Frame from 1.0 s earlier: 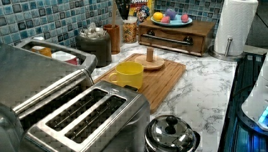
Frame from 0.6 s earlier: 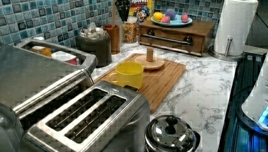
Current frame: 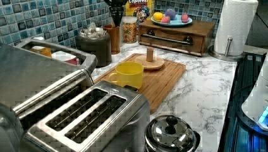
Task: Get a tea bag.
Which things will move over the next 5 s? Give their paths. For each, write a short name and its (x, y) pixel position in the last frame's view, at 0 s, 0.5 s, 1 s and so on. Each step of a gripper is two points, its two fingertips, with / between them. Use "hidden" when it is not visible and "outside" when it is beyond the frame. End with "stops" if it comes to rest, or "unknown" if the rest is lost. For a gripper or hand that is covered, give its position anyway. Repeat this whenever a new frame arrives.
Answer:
tea bag: (92, 29) (92, 29) (92, 29) (92, 29) (92, 29) (92, 29) (92, 29) (92, 30) (92, 31) (92, 27) (88, 8)
black robot gripper: (116, 26)/(119, 26) (111, 24)/(114, 24) (100, 18)/(112, 19) (88, 15)/(110, 16) (84, 14)/(105, 16) (86, 18)/(107, 19) (87, 21)/(104, 22) (90, 25)/(100, 25) (92, 29)/(95, 29) (92, 25)/(94, 25) (88, 7)/(90, 7)

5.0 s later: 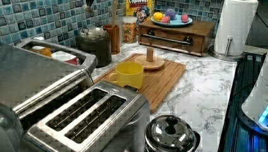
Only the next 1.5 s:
tea bag: (88, 8) (100, 3) (111, 18) (122, 34)
black robot gripper: (88, 7)/(90, 7) outside outside (124, 34)/(126, 34)

